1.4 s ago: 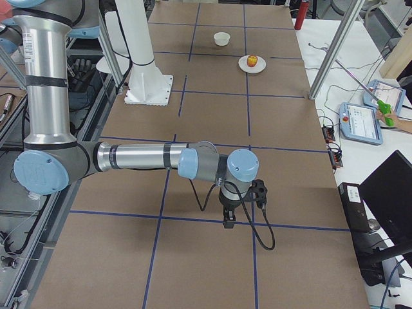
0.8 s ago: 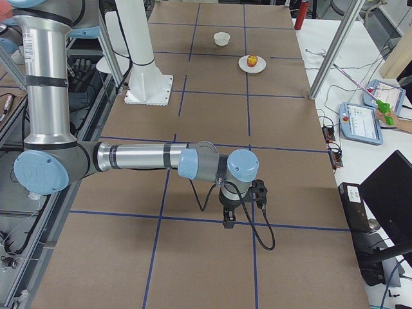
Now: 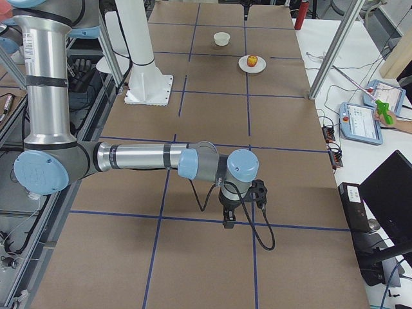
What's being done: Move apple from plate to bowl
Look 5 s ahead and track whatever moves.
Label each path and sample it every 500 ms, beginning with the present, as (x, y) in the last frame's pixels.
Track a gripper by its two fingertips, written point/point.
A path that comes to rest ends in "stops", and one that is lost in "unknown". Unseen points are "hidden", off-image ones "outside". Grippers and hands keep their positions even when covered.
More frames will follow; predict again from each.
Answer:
red-yellow apple: (252, 61) (252, 61) (252, 61) (252, 61) (252, 61) (252, 57) (253, 51) (250, 41) (237, 31) (231, 31) (226, 32)
right gripper: (246, 21)/(246, 17) (248, 38)/(248, 34) (251, 55)/(251, 50) (252, 61)/(252, 56) (254, 64)/(253, 59) (254, 61)/(254, 57) (255, 55)/(255, 50) (251, 45)/(251, 40) (238, 35)/(238, 31) (231, 34)/(231, 30) (225, 35)/(225, 31)

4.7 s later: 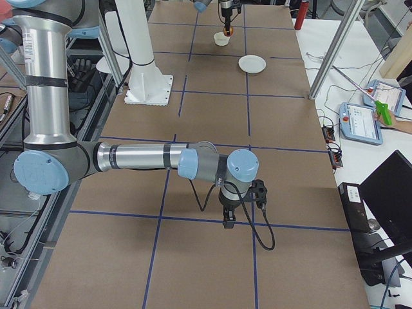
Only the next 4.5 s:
red-yellow apple: (228, 31) (224, 33) (222, 35) stops
right gripper: (227, 34)/(227, 30) (223, 36)/(223, 32) (221, 36)/(221, 32) (222, 35)/(222, 31) (223, 34)/(223, 30) (229, 19)/(229, 15) (233, 10)/(233, 6) outside outside outside

